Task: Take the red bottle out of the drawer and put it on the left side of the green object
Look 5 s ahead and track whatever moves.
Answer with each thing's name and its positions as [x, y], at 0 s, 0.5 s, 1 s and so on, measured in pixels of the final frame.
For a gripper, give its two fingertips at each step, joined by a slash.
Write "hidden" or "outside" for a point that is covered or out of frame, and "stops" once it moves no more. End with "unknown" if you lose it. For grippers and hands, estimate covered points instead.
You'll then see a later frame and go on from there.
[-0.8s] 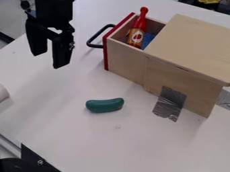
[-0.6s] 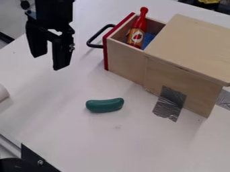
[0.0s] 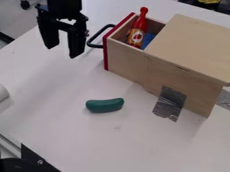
red sauce bottle: [137, 32] [137, 32] [137, 32] [137, 32] [137, 32] [137, 32] [137, 32] [137, 32] [136, 32] [131, 32] [129, 31]
wooden drawer with red front: [142, 52] [142, 52] [142, 52] [142, 52] [142, 52] [142, 52] [142, 52] [142, 52] [141, 52] [136, 51] [135, 51]
black robot gripper: [53, 47]/[77, 56] [84, 42]/[107, 50] [108, 34]/[131, 42] [121, 26]/[144, 34] [119, 27]/[142, 34] [118, 28]/[141, 34] [118, 28]/[141, 35] [123, 30]/[146, 38] [124, 35]/[147, 43] [119, 39]/[138, 45] [118, 40]/[132, 46]

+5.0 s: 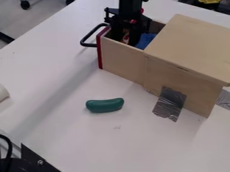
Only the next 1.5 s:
red sauce bottle: [129, 31] [128, 13] [95, 6] [63, 25]
black robot gripper: [118, 40]/[132, 46] [115, 17]/[132, 21] [81, 8]/[98, 12] [46, 29]/[63, 35]

